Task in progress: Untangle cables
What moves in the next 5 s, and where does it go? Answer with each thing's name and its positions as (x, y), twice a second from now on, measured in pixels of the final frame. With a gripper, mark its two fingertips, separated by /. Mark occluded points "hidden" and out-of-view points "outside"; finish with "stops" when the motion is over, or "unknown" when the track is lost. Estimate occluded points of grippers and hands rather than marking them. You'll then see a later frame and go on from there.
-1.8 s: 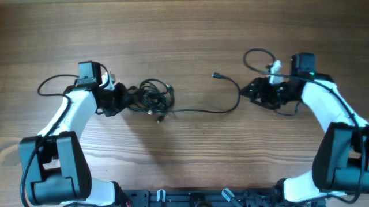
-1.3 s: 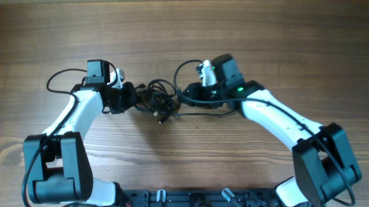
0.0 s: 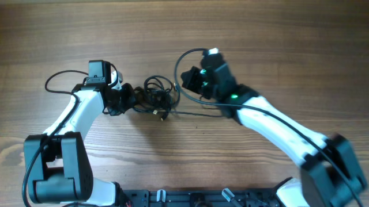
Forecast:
tangled black cables: (164, 99) (164, 99) (169, 100) (172, 102) (175, 103) (175, 103) (171, 99) (170, 97) stops
robot's left gripper: (135, 102)/(136, 101) (137, 102)/(137, 102) (144, 102)/(144, 102) (148, 100)/(148, 100) (148, 100)/(148, 100) (148, 100)/(148, 100) stops
robot's right gripper: (183, 75)/(183, 75) (166, 90)/(171, 91) (165, 92)/(172, 94) (174, 89)/(179, 92) (176, 96)/(182, 100) (184, 102)/(190, 106) (171, 92)/(174, 94) (166, 82)/(169, 84) (166, 85)/(170, 86) (166, 87)/(171, 87) (171, 83)/(173, 84)

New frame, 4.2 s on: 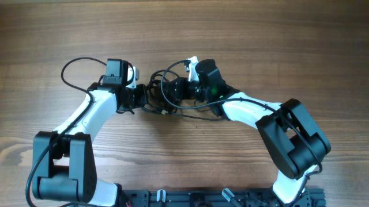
tangled black cables: (170, 97) (170, 96) (170, 96) (170, 95) (170, 94) (177, 94) (167, 98) (150, 96) stops
robot's left gripper: (145, 99)/(145, 99) (145, 99)/(145, 99) (145, 99)/(145, 99) (145, 99)/(145, 99) (144, 100)/(144, 100) (150, 99)/(150, 99) (138, 103)/(139, 103) (100, 117)/(100, 116) (107, 122)/(123, 106) (109, 102)/(120, 91) (121, 103)/(125, 99)
robot's right gripper: (166, 86)/(170, 86) (168, 85)/(172, 85) (170, 83)/(173, 85) (169, 84)/(172, 86) (158, 84)/(158, 84) (176, 79)/(176, 79) (212, 70)/(212, 70) (276, 61)/(276, 61) (235, 73)/(233, 76) (218, 77)/(218, 82) (198, 83)/(204, 86)

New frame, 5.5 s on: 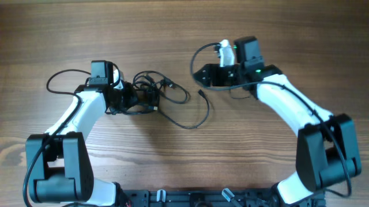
robot's right gripper: (192, 77)/(205, 76) (149, 100)/(162, 98) (146, 96)/(154, 96) (147, 95)/(152, 95) (143, 92)/(147, 91) (141, 95)/(147, 94) (142, 91)/(146, 90) (142, 89)/(146, 88) (147, 87)/(147, 87) (163, 81)/(163, 81) (148, 95)/(154, 96)

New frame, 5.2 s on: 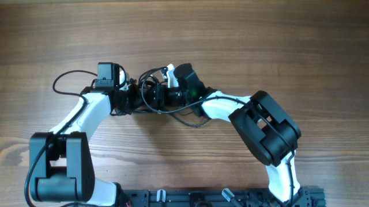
tangled black cables: (161, 95) (160, 95) (160, 94) (164, 94) (167, 96) (167, 94) (150, 94) (140, 92) (147, 94) stops
robot's left gripper: (142, 101)/(142, 101) (142, 101)/(142, 101) (141, 101)/(142, 101) (142, 101)/(142, 101) (144, 102)/(144, 102) (141, 102)/(141, 102) (124, 109)/(124, 109) (115, 109)/(116, 108) (115, 107)/(130, 97) (124, 93)/(141, 89) (136, 85)/(136, 85)
robot's right gripper: (144, 98)/(152, 98) (140, 89)/(148, 89) (142, 85)/(142, 85) (158, 77)/(158, 77) (180, 80)/(180, 80) (192, 71)/(192, 71) (238, 49)/(238, 49) (262, 53)/(261, 56) (229, 65)/(232, 70) (206, 81)/(213, 84) (180, 95)/(193, 95)

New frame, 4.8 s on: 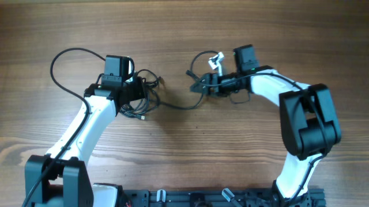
tangled black cables: (149, 95) (150, 91) (154, 94) (158, 98) (169, 91) (184, 76) (215, 67) (248, 63) (239, 68) (201, 86) (181, 98)
robot's left gripper: (137, 88)/(137, 88) (138, 80)/(138, 80) (145, 91)/(145, 91) (156, 89)/(156, 89) (163, 88)/(163, 88) (151, 85)/(151, 85) (134, 92)/(134, 92) (67, 113)/(67, 113) (103, 106)/(111, 93) (149, 104)/(166, 101) (164, 108)/(164, 108)
robot's right gripper: (189, 90)/(201, 92) (176, 96)/(186, 95) (167, 105)/(173, 100) (157, 113)/(164, 107) (176, 98)/(176, 98) (199, 82)/(200, 82) (226, 74)/(226, 74) (292, 75)/(292, 75) (254, 76)/(255, 76) (209, 92)/(210, 92) (197, 93)/(207, 93)

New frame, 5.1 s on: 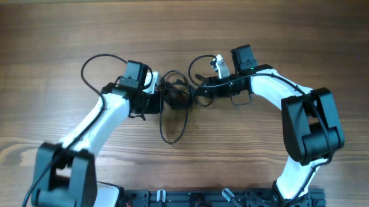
tangled black cables: (180, 99) (184, 106) (190, 112) (193, 103) (199, 93) (201, 90) (196, 92) (195, 89) (195, 85) (195, 86) (191, 92)
robot's left gripper: (162, 106)/(162, 106) (175, 110)/(175, 110) (182, 113)/(182, 113) (189, 117)/(189, 117) (184, 121)/(184, 121) (146, 116)/(147, 116) (127, 116)/(127, 116) (124, 110)/(124, 110) (137, 95)/(137, 95) (144, 97)/(144, 97) (144, 98)/(144, 98)
robot's right gripper: (196, 93)/(207, 92) (196, 83)/(209, 73) (201, 108)/(209, 91) (194, 105)/(200, 94) (215, 82)/(216, 82) (230, 79)/(231, 79) (232, 81)/(232, 81) (231, 80)/(235, 80) (220, 84)/(230, 82) (198, 95)/(208, 96) (189, 102)/(200, 105)

